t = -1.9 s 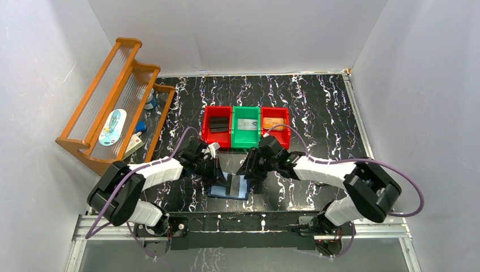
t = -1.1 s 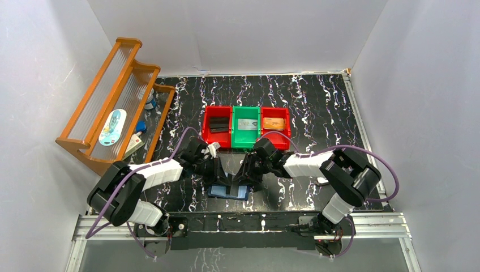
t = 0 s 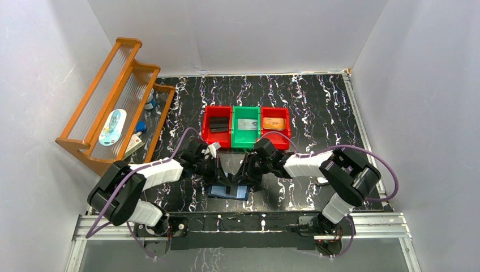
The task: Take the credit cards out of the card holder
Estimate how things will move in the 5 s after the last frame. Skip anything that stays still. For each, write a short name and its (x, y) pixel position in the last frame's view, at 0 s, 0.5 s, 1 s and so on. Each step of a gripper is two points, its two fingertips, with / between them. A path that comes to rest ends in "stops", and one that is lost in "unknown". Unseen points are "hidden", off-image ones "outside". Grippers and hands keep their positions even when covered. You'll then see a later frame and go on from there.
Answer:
dark credit card: (232, 185) (231, 184) (230, 184) (230, 183) (226, 177) (223, 169) hidden hidden hidden hidden hidden
robot's left gripper: (230, 185)/(230, 185) (230, 184)/(230, 184) (229, 184)/(229, 184) (229, 184)/(229, 184) (225, 180)/(225, 180) (217, 168)/(217, 168) (211, 152)/(211, 152) (208, 139)/(208, 139) (212, 122)/(212, 122) (216, 117)/(216, 117) (218, 114)/(218, 117)
robot's right gripper: (233, 180)/(239, 184) (234, 177)/(242, 180) (234, 179)/(244, 180) (237, 180)/(246, 180) (237, 179)/(246, 180) (235, 173)/(245, 174) (240, 171)/(250, 172) (241, 170)/(251, 172) (247, 167)/(257, 169) (256, 166)/(266, 170) (257, 166)/(267, 171)

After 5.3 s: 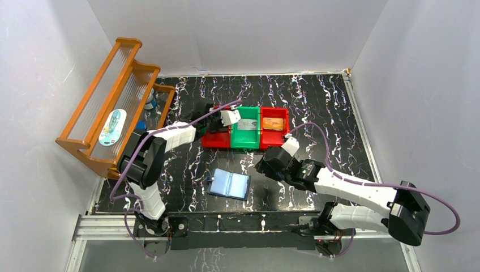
robot's left gripper: (217, 117)/(218, 121) (216, 116)/(220, 123) (202, 132)/(214, 139) (204, 162)/(216, 164) (210, 177)/(218, 176) (214, 182)/(216, 182) (215, 182)/(216, 182) (218, 181)/(218, 181) stops
robot's right gripper: (256, 166)/(267, 171) (250, 167)/(261, 172) (239, 177)/(250, 180) (238, 181)/(248, 184) (238, 181)/(245, 183) (233, 179)/(235, 180) (230, 179)/(235, 181) (232, 179)/(234, 180) (224, 178)/(229, 179) (225, 178)/(229, 179) (220, 177)/(222, 178)

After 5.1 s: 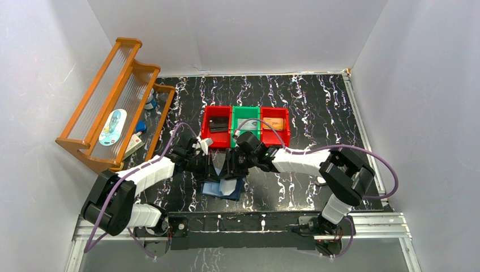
robot's right gripper: (219, 177)/(226, 178) (221, 176)/(226, 177) (232, 174)/(243, 175) (230, 181)/(241, 182) (228, 180)/(233, 181) (218, 178)/(225, 179) (227, 183)/(228, 183) (230, 179)/(233, 179) (231, 176)/(243, 178) (233, 180)/(244, 183) (228, 180)/(240, 184)

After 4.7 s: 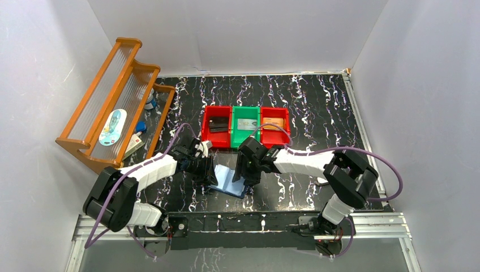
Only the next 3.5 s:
robot's left gripper: (213, 184)/(217, 184) (216, 187)/(218, 186) (217, 187)/(219, 187) (217, 187)/(219, 187) (217, 187)/(219, 187) (217, 188)/(219, 188) (215, 186)/(220, 186) (198, 160)/(216, 160)
robot's right gripper: (233, 181)/(244, 184) (227, 179)/(237, 183) (221, 177)/(229, 181) (230, 172)/(242, 176) (230, 178)/(240, 182) (224, 175)/(225, 176) (230, 177)/(232, 178) (246, 160)/(260, 165)

